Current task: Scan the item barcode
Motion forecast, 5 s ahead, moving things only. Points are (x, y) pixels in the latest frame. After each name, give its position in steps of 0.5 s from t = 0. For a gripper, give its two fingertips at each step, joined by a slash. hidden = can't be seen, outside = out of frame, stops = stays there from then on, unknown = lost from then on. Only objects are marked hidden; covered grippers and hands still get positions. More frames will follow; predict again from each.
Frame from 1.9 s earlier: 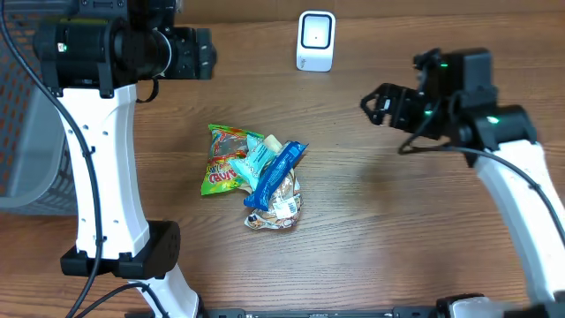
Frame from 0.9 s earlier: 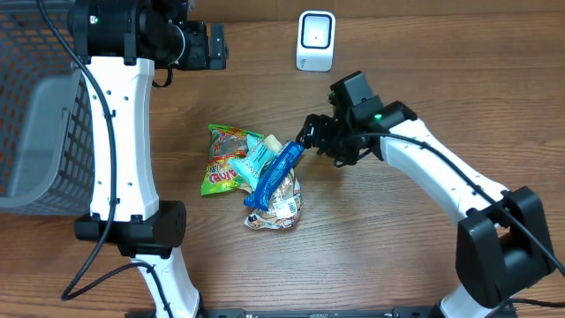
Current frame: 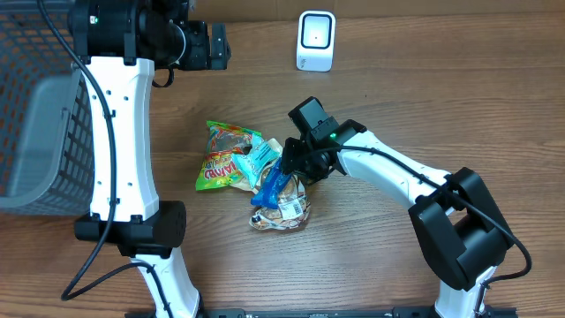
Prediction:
blue cookie pack: (276, 177) (284, 176) (292, 176) (308, 158) (324, 140) (333, 70) (325, 19) (344, 34) (341, 14) (335, 31) (353, 25)
robot's right gripper: (282, 168)/(293, 171) (296, 162)/(299, 162) (285, 173)/(307, 175) (299, 173)/(300, 174) (323, 144)/(324, 143) (361, 94)/(362, 94) (340, 50)/(341, 49) (352, 34)/(352, 33) (340, 15)/(341, 15) (339, 44)/(339, 43) (359, 26)/(359, 26)

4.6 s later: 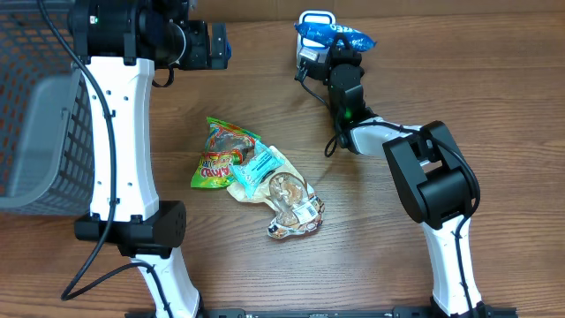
blue cookie pack: (335, 36) (358, 22) (344, 28) (333, 34) (328, 42) (324, 25) (447, 94) (462, 147) (458, 155) stops
robot's right gripper: (341, 38)/(341, 37) (362, 26)/(362, 25) (355, 31)/(356, 31) (336, 35)/(336, 34) (339, 34)/(339, 34) (327, 68)/(328, 67) (468, 100)/(469, 100) (454, 135)/(476, 150) (327, 99)/(355, 110) (263, 140)/(294, 149) (241, 171)/(268, 176)

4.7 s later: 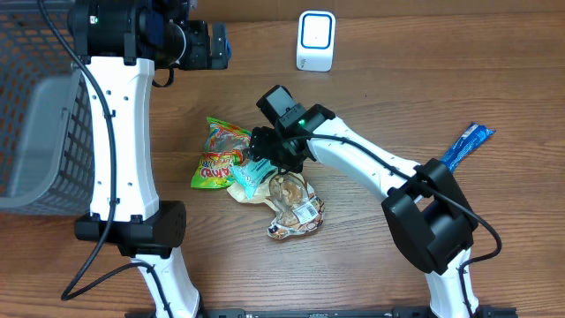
small teal packet: (255, 167) (257, 169) (268, 168) (294, 110) (335, 64) (341, 42) (337, 26) (332, 14) (322, 14) (313, 14) (309, 9)
beige and clear snack bag: (281, 193) (292, 190) (305, 181) (309, 175) stops
robot's right gripper: (250, 156)/(279, 164) (248, 169)/(268, 172) (269, 176)/(271, 176) (287, 130)/(288, 130) (346, 73)/(346, 74) (356, 36)/(356, 37) (352, 28)/(352, 29) (328, 33)/(329, 34) (314, 17)/(315, 17) (311, 35)/(312, 35) (319, 38)/(319, 38)

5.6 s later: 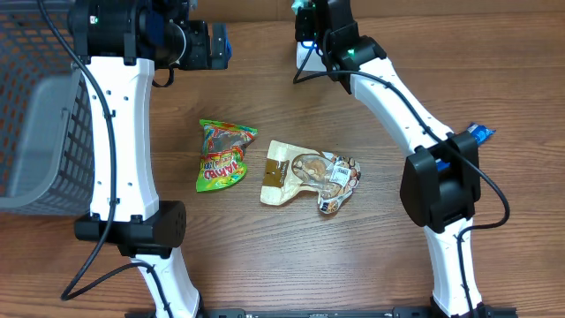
small teal packet: (305, 4) (310, 10) hidden hidden hidden (449, 86) (445, 120) (441, 147) stops
beige and clear snack bag: (309, 175) (309, 175) (309, 175) (309, 175) (309, 175) (309, 175) (309, 175) (309, 175) (309, 175) (306, 176) (294, 181)
robot's right gripper: (310, 8)/(311, 8) (312, 31)/(313, 31) (318, 36)/(318, 36) (334, 14)/(334, 14) (447, 0)/(447, 0) (456, 91)/(456, 91) (439, 141)/(442, 142) (410, 103)/(432, 110) (339, 142)/(363, 134) (322, 164)/(339, 157) (322, 175)/(324, 175)

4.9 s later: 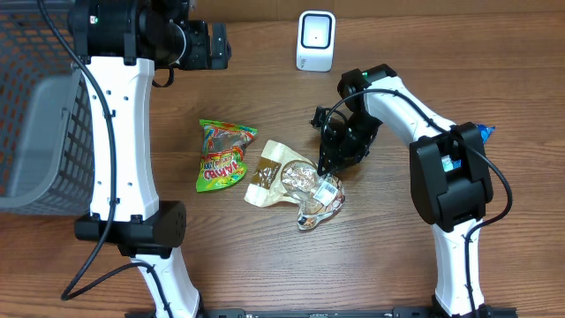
beige and clear snack bag: (295, 182) (290, 178) (283, 177) (269, 178) (286, 131) (306, 41) (316, 21) hidden hidden (306, 5) (298, 5)
robot's right gripper: (321, 175)/(325, 174) (310, 183)/(319, 185) (289, 161)/(312, 163) (278, 188)/(279, 189) (307, 121)/(308, 122) (318, 35)/(319, 35) (338, 14)/(338, 14) outside (332, 1)/outside (308, 11)/(310, 9) (304, 11)/(305, 9)

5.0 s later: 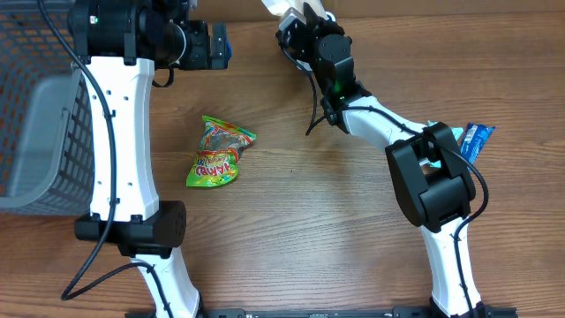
beige and clear snack bag: (298, 5) (297, 5) (297, 5) (258, 20) (410, 40) (452, 111) (468, 132) stops
green Haribo bag: (219, 153) (219, 153) (219, 153) (219, 153) (219, 153) (219, 153) (219, 153) (219, 153) (219, 153) (216, 155) (265, 158)
robot's right gripper: (304, 11)/(305, 9) (304, 13)/(305, 11) (302, 13)/(304, 12) (284, 34)/(286, 32) (439, 49)/(442, 50) (491, 132)/(493, 133) (477, 124)/(497, 141) (366, 69)/(390, 79) (257, 120)/(281, 126) (226, 148)/(242, 149) (284, 155)/(284, 155)

